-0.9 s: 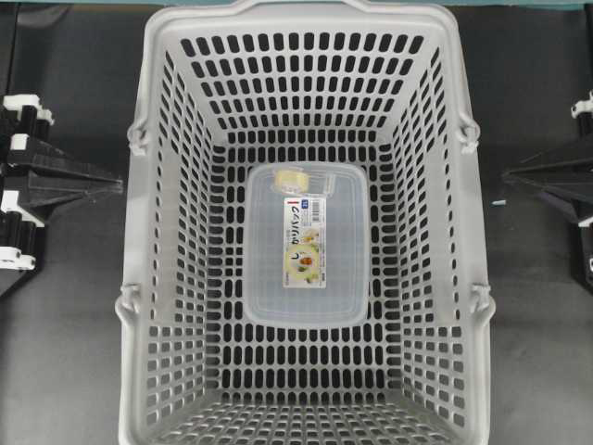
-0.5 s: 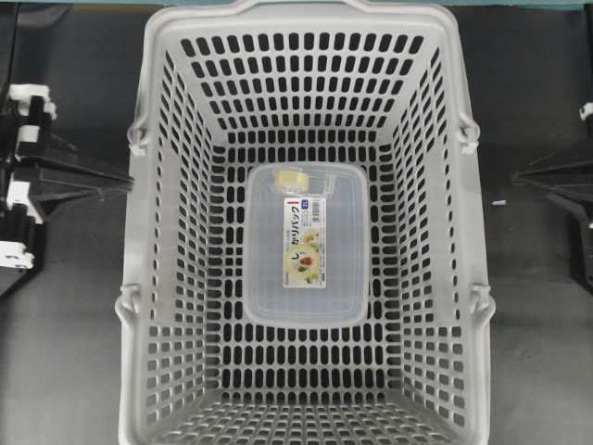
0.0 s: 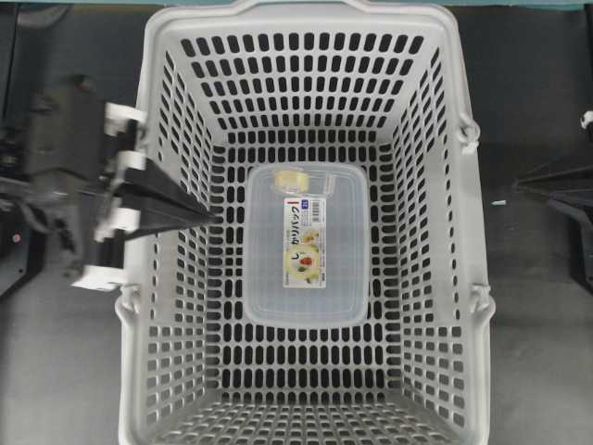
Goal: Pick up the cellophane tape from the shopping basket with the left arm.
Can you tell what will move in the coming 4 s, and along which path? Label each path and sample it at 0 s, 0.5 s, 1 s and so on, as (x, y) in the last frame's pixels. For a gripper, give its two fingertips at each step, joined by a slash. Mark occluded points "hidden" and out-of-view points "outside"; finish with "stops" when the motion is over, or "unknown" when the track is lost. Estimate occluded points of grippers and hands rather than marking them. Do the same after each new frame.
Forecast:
yellowish cellophane tape roll: (302, 261) (302, 261) (302, 261) (302, 261) (304, 256) (309, 241) (310, 233) stops
robot's left gripper: (213, 214)/(212, 221) (276, 224)/(274, 243) (303, 209)/(300, 276) (306, 223)/(303, 286) (306, 245)/(303, 282) (314, 216)/(311, 259) (314, 208)/(311, 257) stops
robot's right gripper: (533, 189)/(532, 175) (536, 204)/(530, 161) (537, 211)/(529, 155) (537, 212)/(529, 156) (537, 214)/(529, 158) (536, 218)/(527, 163) stops

